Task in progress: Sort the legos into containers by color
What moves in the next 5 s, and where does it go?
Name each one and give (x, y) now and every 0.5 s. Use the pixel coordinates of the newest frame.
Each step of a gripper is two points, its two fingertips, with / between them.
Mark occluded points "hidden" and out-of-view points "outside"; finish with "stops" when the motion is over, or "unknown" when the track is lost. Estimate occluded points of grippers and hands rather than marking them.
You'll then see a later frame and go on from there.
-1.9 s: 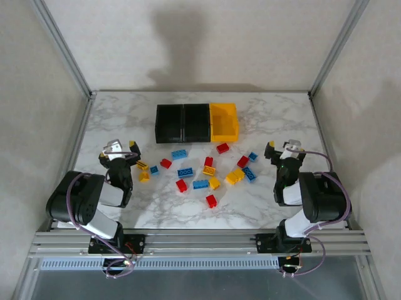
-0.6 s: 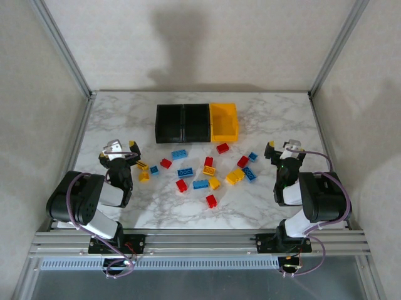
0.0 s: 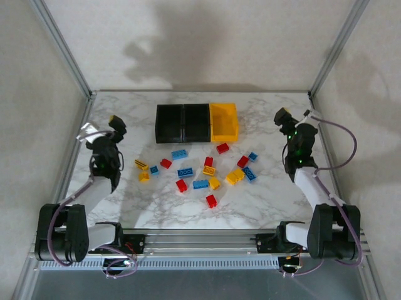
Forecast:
small blue brick: (253, 156) (253, 156) (253, 156) (253, 156) (244, 137) (231, 128) (222, 125) (219, 129) stops
robot's left gripper: (96, 132)/(112, 117) (148, 137)/(160, 129) (168, 152)/(182, 147) (172, 157)/(186, 152) (171, 155)/(185, 150) (169, 153)/(182, 146) (166, 153)/(180, 146) (166, 155)/(179, 149) (170, 155)/(182, 150) (196, 152)/(207, 150) (203, 160)/(215, 161)
robot's right gripper: (284, 110)/(300, 120) (254, 128)/(266, 136) (251, 149)/(263, 156) (250, 153)/(259, 158) (246, 141)/(252, 143) (223, 116)/(229, 118) (219, 122)/(226, 125) (218, 120)/(227, 124) (226, 132)/(236, 135) (239, 149)/(249, 153) (250, 155)/(259, 161)

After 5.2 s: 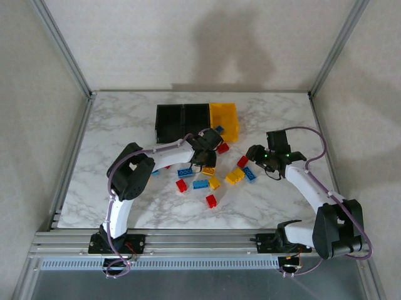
robot's left gripper: (204, 162)/(212, 163) (200, 148)/(206, 148) (194, 121)/(200, 120) (195, 124)/(201, 124) (193, 126)/(202, 125) (190, 125)/(200, 124) (170, 149)/(181, 147) (170, 154)/(181, 151) (165, 162)/(178, 159) (161, 168)/(173, 164) (159, 167)/(171, 163)
robot's right gripper: (250, 155)/(259, 161) (234, 153)/(243, 157) (222, 148)/(231, 151) (223, 147)/(231, 150) (223, 147)/(232, 150) (223, 145)/(232, 148) (213, 146)/(225, 148) (208, 150)/(220, 150) stops

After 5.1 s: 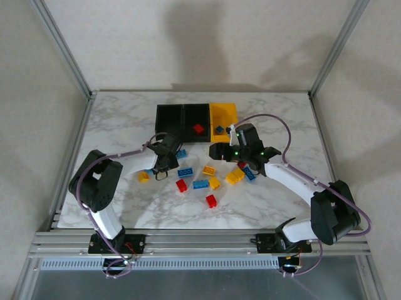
robot's left gripper: (159, 167)/(171, 163) (159, 167)/(168, 164) (156, 165)/(168, 161) (159, 162)/(165, 160) (171, 141)/(178, 139) (193, 123)/(199, 121) (196, 121)/(203, 120) (193, 123)/(202, 120) (174, 133)/(185, 129) (143, 152)/(156, 145) (127, 166)/(139, 154)
robot's right gripper: (210, 151)/(222, 152) (210, 152)/(222, 152) (210, 152)/(221, 153) (210, 151)/(222, 152) (208, 154)/(218, 154) (214, 151)/(224, 151) (218, 151)/(229, 152) (218, 151)/(229, 152) (211, 151)/(223, 152) (204, 151)/(216, 151) (190, 159)/(201, 157)

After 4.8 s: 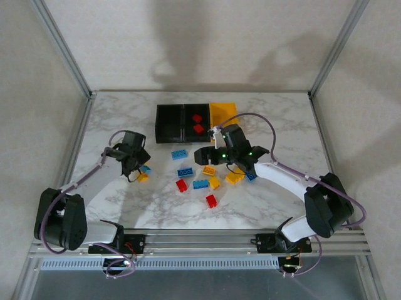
yellow brick with black stripes: (140, 164) (141, 164) (142, 163) (143, 163) (144, 154) (157, 127) (172, 120) (173, 125) stops
robot's left gripper: (129, 166)/(142, 156) (129, 167)/(141, 155) (133, 163)/(138, 157) (136, 161)/(139, 157) (138, 150)/(140, 147) (151, 123)/(154, 121) (168, 115)/(171, 114) (170, 122)/(173, 121) (166, 123)/(175, 119) (170, 119)/(181, 114) (195, 155)/(207, 152)
robot's right gripper: (194, 157)/(206, 156) (190, 159)/(201, 157) (190, 158)/(202, 156) (191, 158)/(202, 156) (192, 158)/(203, 156) (187, 150)/(198, 148) (186, 148)/(197, 146) (188, 147)/(199, 145) (191, 144)/(202, 143) (217, 140)/(231, 143) (247, 165)/(261, 171)

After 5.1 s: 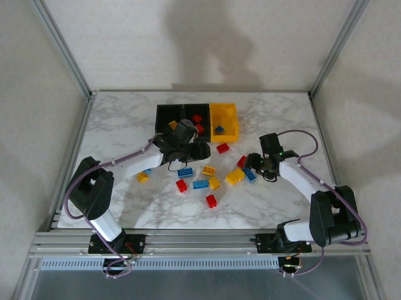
long blue brick: (249, 174) (249, 174) (248, 174) (247, 175) (244, 163) (234, 135) (224, 117) (221, 117) stops
robot's left gripper: (196, 156)/(208, 153) (198, 155)/(210, 153) (198, 157)/(210, 155) (198, 157)/(210, 154) (200, 158)/(212, 156) (190, 148)/(201, 143) (180, 148)/(191, 141) (178, 149)/(189, 142) (174, 152)/(185, 145) (169, 157)/(181, 150) (152, 175)/(165, 167)
robot's right gripper: (248, 165)/(261, 172) (247, 171)/(261, 177) (241, 173)/(256, 178) (244, 171)/(255, 174) (245, 169)/(250, 170) (230, 128)/(235, 130) (221, 113)/(225, 115) (218, 114)/(225, 115) (218, 111)/(228, 113) (214, 133)/(226, 134) (189, 159)/(206, 156)

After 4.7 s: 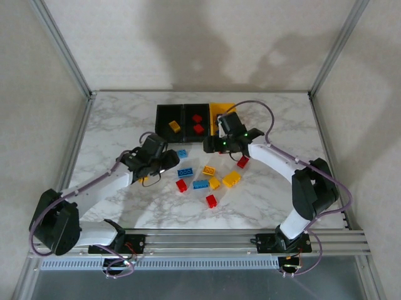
long blue brick: (185, 172) (185, 172) (185, 172) (186, 170) (203, 146) (219, 121) (219, 116) stops
robot's left gripper: (163, 165)/(175, 159) (150, 179)/(162, 171) (148, 183)/(160, 174) (149, 183)/(160, 174) (160, 173)/(172, 164) (181, 159)/(193, 152) (183, 160)/(195, 153) (182, 162)/(193, 155) (181, 162)/(193, 155) (179, 161)/(191, 154) (174, 161)/(187, 155)
robot's right gripper: (207, 147)/(221, 146) (183, 163)/(200, 160) (177, 172)/(193, 168) (179, 172)/(191, 169) (192, 142)/(205, 141) (218, 109)/(229, 113) (216, 109)/(225, 117) (217, 108)/(225, 117) (216, 108)/(226, 119) (214, 106)/(224, 116) (218, 140)/(231, 145)

